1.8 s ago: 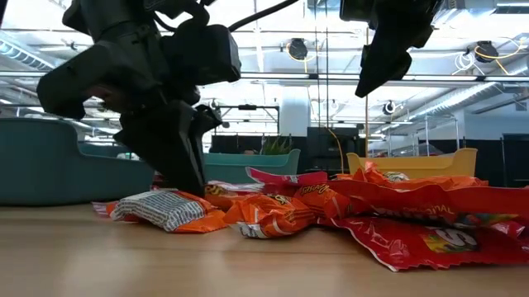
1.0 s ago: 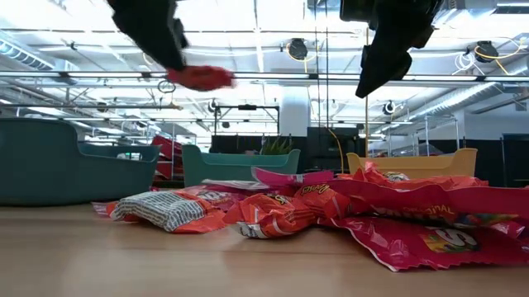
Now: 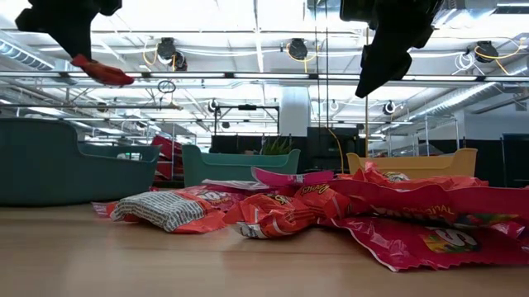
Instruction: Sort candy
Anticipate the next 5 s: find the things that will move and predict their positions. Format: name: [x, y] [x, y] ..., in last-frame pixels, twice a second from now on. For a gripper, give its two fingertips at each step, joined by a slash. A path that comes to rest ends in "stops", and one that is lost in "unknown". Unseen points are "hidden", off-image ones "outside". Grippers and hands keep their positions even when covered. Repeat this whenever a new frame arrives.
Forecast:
flat pink candy packet: [131, 207] [131, 207] [131, 207] [131, 207] [131, 207] [131, 207] [131, 207] [131, 207] [131, 207] [131, 207] [91, 210]
robot's left gripper: [86, 66]/[87, 66] [84, 67]/[87, 65] [88, 66]/[91, 63] [125, 44]/[126, 39] [149, 25]/[147, 20] [163, 12]/[162, 6] [174, 2]/outside [178, 12]/outside [217, 80]/[215, 74] [252, 170]/[252, 172] [243, 203]/[242, 207]

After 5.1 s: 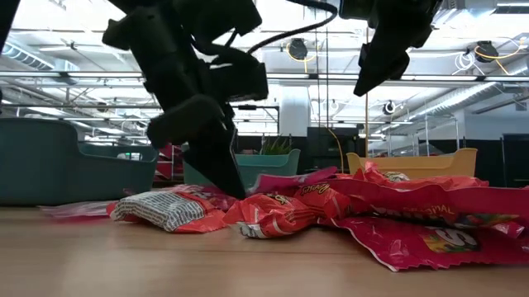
small pink-red candy packet: [244, 196] [244, 130] [243, 101] [238, 110] hidden hidden hidden hidden hidden hidden hidden
small pink-red candy packet: [293, 181] [279, 170] [258, 191] stops
robot's left gripper: [240, 199]/[240, 200] [236, 126]/[236, 126] [241, 87]/[241, 87] [234, 109]/[234, 108] [232, 110]/[233, 110] [225, 114]/[230, 112] [227, 104]/[231, 98] [222, 71]/[225, 63] [220, 65]/[222, 56] stops
robot's right gripper: [362, 81]/[358, 95] [363, 81]/[358, 95] [362, 81]/[358, 95] [362, 81]/[358, 95] [359, 78]/[355, 93] [355, 74]/[351, 90] [354, 74]/[352, 91] [371, 90]/[377, 106] [396, 108]/[409, 120] [394, 110]/[408, 121] [387, 109]/[402, 120]

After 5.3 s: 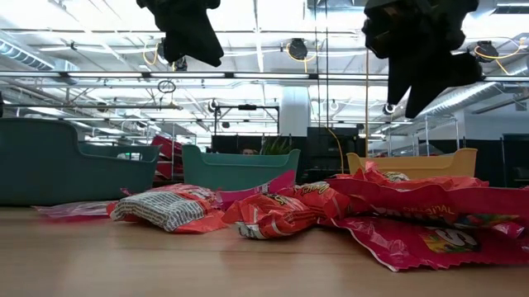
red-orange wrapped candy bar: [434, 186] [434, 186] [434, 186] [437, 185] [447, 154] [464, 86] [442, 63] [431, 105] [431, 125] hidden hidden
robot's left gripper: [219, 65]/[222, 56] [211, 71]/[213, 62] [199, 79]/[200, 71] [196, 81]/[197, 73] [195, 80]/[196, 72] [195, 80]/[197, 72] [206, 74]/[210, 64] [219, 49]/[225, 36] [232, 30]/[239, 15] stops
robot's right gripper: [394, 106]/[410, 118] [435, 99]/[458, 115] [469, 163]/[499, 182] [495, 218]/[503, 222] [479, 133]/[479, 134] [472, 80]/[472, 80] [447, 62]/[447, 62] [438, 104]/[438, 104] [437, 125]/[437, 125] [433, 124]/[437, 125] [432, 124]/[438, 125]

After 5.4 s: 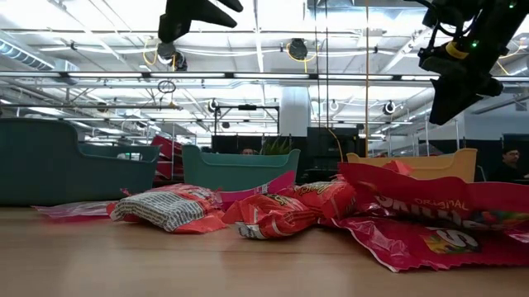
small pink-red candy packet: [258, 191] [258, 191] [258, 191] [258, 191] [258, 191] [258, 191] [258, 191] [258, 191] [250, 192] [240, 193] [239, 197]
small orange Reese's packet: [301, 196] [301, 196] [301, 196] [301, 196] [301, 196] [301, 196] [301, 196] [301, 196] [300, 196] [299, 196] [291, 136]
large red Skittles bag: [431, 243] [431, 243] [431, 243] [431, 243] [431, 243] [431, 243] [431, 243] [431, 243] [435, 244] [440, 246] [442, 247]
robot's left gripper: [236, 26]/[242, 11] [238, 35]/[245, 21] [235, 44]/[243, 29] [230, 54]/[245, 32] [235, 54]/[249, 32] [256, 92]/[266, 79] [270, 136]/[278, 127] [337, 147]/[351, 142] [303, 192]/[313, 193] [298, 204]/[303, 205] [296, 135]/[297, 134]

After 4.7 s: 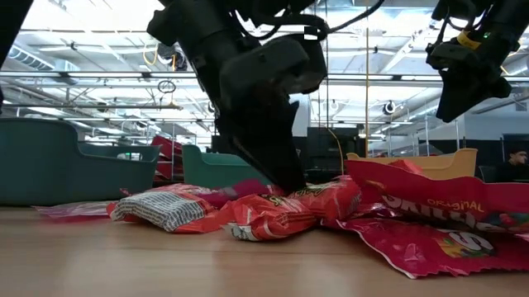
small orange Reese's packet: [299, 196] [286, 95] [177, 96] [130, 111] [117, 118] hidden hidden hidden hidden hidden hidden
robot's left gripper: [300, 196]/[302, 195] [287, 92]/[288, 90] [169, 91]/[170, 91] [121, 112]/[124, 111] [112, 117]/[114, 115] [104, 119]/[115, 115] [122, 111]/[137, 100] [178, 69]/[190, 51] [251, 20]/outside [290, 85]/[306, 72] [248, 132]/[270, 122]
robot's right gripper: [439, 119]/[445, 122] [439, 119]/[445, 122] [438, 119]/[444, 122] [438, 119]/[446, 122] [438, 119]/[446, 123] [442, 113]/[448, 118] [452, 85]/[456, 94] [456, 87]/[460, 96] [456, 87]/[460, 96] [456, 87]/[460, 96] [468, 95]/[473, 103]

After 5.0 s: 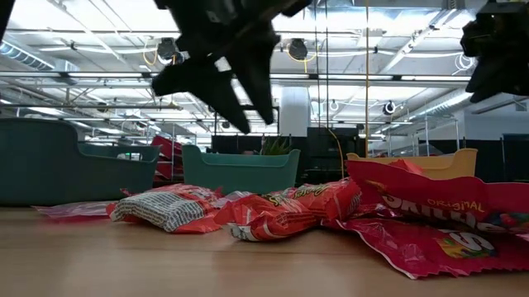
robot's left gripper: [248, 132]/[270, 122] [248, 86]/[272, 71] [285, 146]/[318, 134] [280, 214]/[314, 210] [273, 224]/[278, 224] [279, 204]/[280, 204] [285, 189]/[285, 189] [236, 103]/[236, 103] [205, 29]/[205, 29] [222, 23]/[227, 20] [235, 29]/[242, 24]

